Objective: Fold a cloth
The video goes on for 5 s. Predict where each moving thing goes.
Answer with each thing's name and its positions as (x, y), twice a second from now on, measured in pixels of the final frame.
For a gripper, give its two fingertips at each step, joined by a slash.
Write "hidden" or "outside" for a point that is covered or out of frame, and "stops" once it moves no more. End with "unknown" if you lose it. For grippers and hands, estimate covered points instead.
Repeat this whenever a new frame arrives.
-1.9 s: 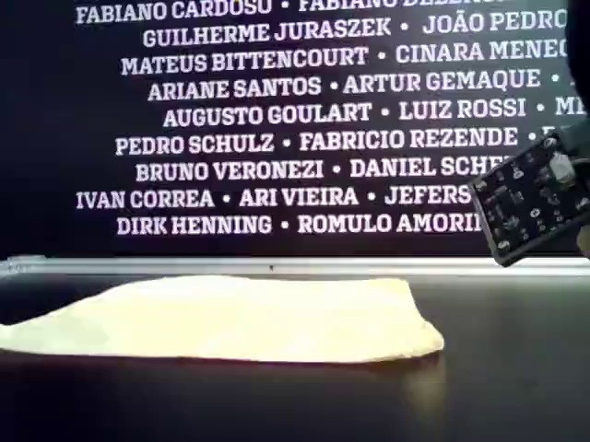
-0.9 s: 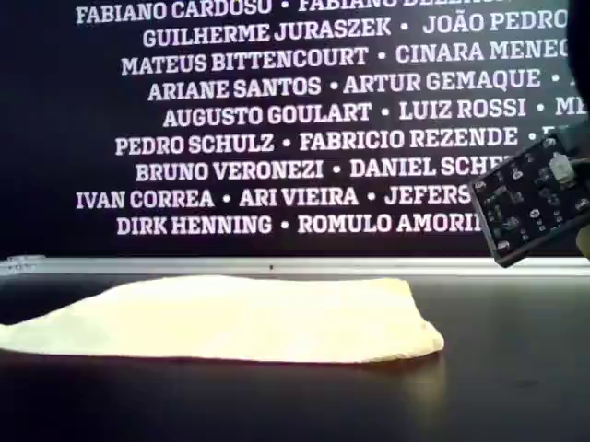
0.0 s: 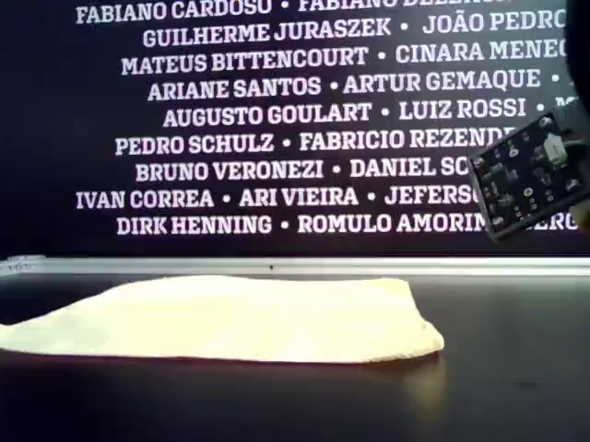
left gripper: outside outside outside outside outside outside outside (2, 346)/(32, 312) (2, 346)/(28, 316) (5, 338)/(14, 325) (19, 304)/(27, 291)
right gripper: (584, 239)/(574, 227) (583, 247)/(561, 210) (502, 254)/(500, 219) (467, 324)/(452, 289) (436, 348)/(415, 313) (415, 280)/(402, 245) (411, 320)/(395, 287) (408, 352)/(389, 320) (407, 352)/(391, 322) (405, 345)/(400, 329) (399, 309)/(394, 295)

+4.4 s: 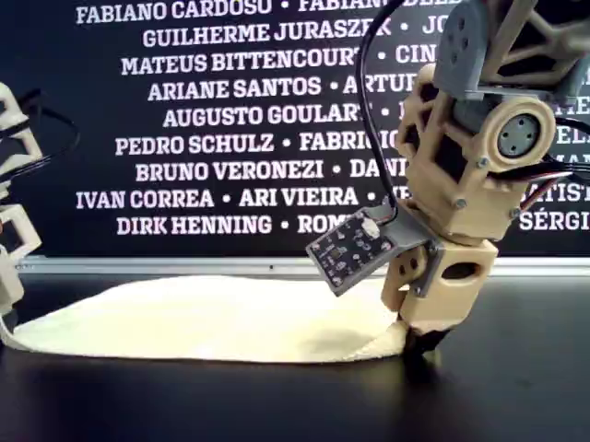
pale yellow cloth: (232, 320) (232, 312) (231, 304) (230, 296) (243, 284) (256, 278) (256, 276) (246, 285) (249, 290) stops
left gripper: (3, 344)/(12, 331) (16, 311)/(25, 298) (30, 277)/(37, 264) (43, 243)/(50, 230) (91, 264)/(95, 254) (116, 260)/(121, 253) (131, 250)/(137, 245) (135, 261)/(141, 255) (134, 259)/(146, 234) (90, 157)/(101, 131) outside
right gripper: (407, 352)/(401, 336) (400, 316)/(395, 302) (394, 281)/(390, 268) (388, 245)/(384, 234) (387, 245)/(384, 237) (393, 248)/(389, 240) (399, 255)/(394, 248) (397, 275)/(393, 268) (392, 248)/(378, 231) (405, 178)/(392, 158) outside

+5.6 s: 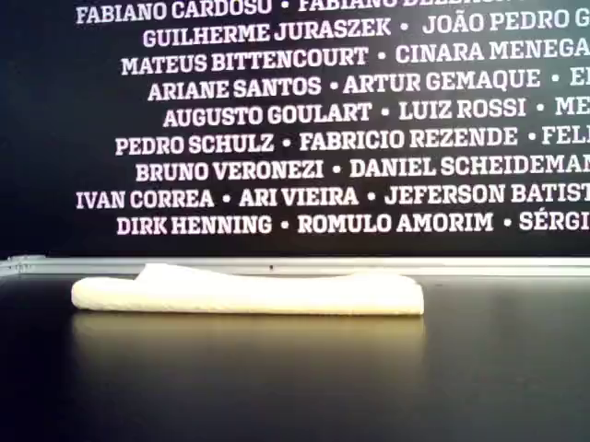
left gripper: outside outside outside outside outside outside outside (50, 319)/(81, 282) (91, 313)/(118, 275) (101, 311)/(124, 271) (104, 309)/(117, 283)
right gripper: outside outside (563, 249)/(560, 240) (559, 240)/(555, 223) (518, 203)/(515, 189) (469, 229)/(461, 200) (433, 287)/(421, 249) (400, 321)/(391, 291) (401, 316)/(391, 286) (396, 313)/(387, 284) (396, 313)/(389, 291)

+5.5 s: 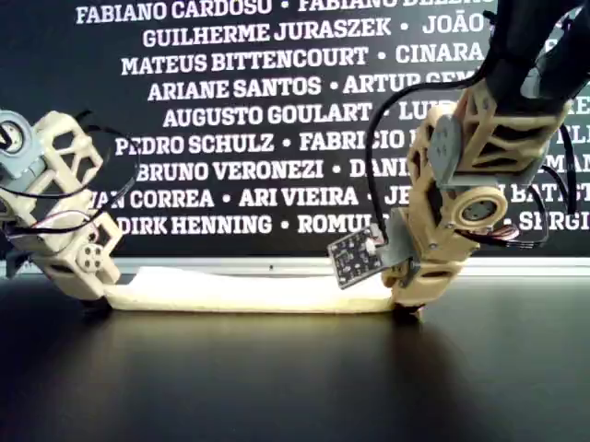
pale yellow cloth: (252, 294) (247, 296) (225, 308) (227, 320) (239, 330) (243, 329) (248, 331) stops
left gripper: (106, 308)/(110, 296) (91, 312)/(94, 299) (31, 328)/(34, 309) (13, 343)/(15, 320) (11, 348)/(13, 324) outside outside outside outside outside outside
right gripper: (395, 312)/(392, 299) (397, 308)/(393, 295) (397, 318)/(394, 303) (424, 340)/(419, 320) (441, 367)/(435, 343) (450, 314)/(437, 280) (481, 285)/(468, 248) (514, 247)/(509, 232) (525, 268)/(520, 248) (491, 352)/(468, 299) (472, 369)/(453, 322)

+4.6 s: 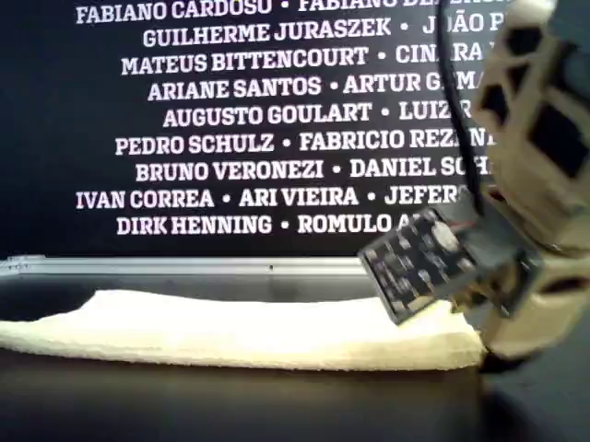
pale yellow cloth: (251, 332) (248, 331) (246, 330) (240, 322) (233, 314) (209, 314) (172, 319) (136, 325) (122, 327) stops
right gripper: (482, 371)/(454, 311) (469, 368)/(453, 325) (456, 366)/(451, 338) (396, 306)/(390, 285) (335, 246)/(329, 231) (253, 244)/(248, 232) (158, 281)/(153, 270) (62, 318)/(57, 307) (42, 302)/(28, 280) (73, 251)/(42, 210) (183, 225)/(151, 183)

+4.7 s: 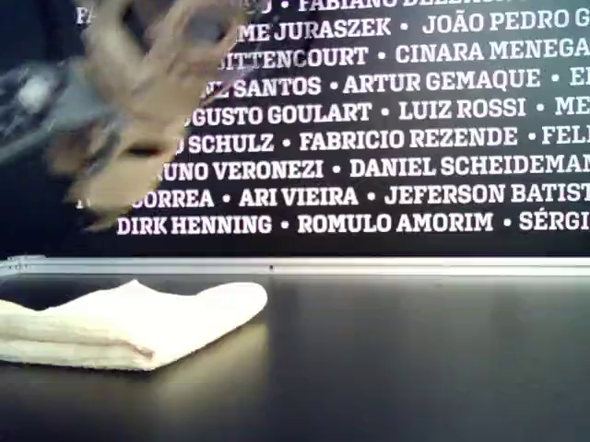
right gripper: (86, 230)/(48, 181) (248, 221)/(220, 184) (410, 212)/(393, 187) (572, 203)/(565, 190) (582, 173)/(572, 159) (588, 243)/(585, 231) stops

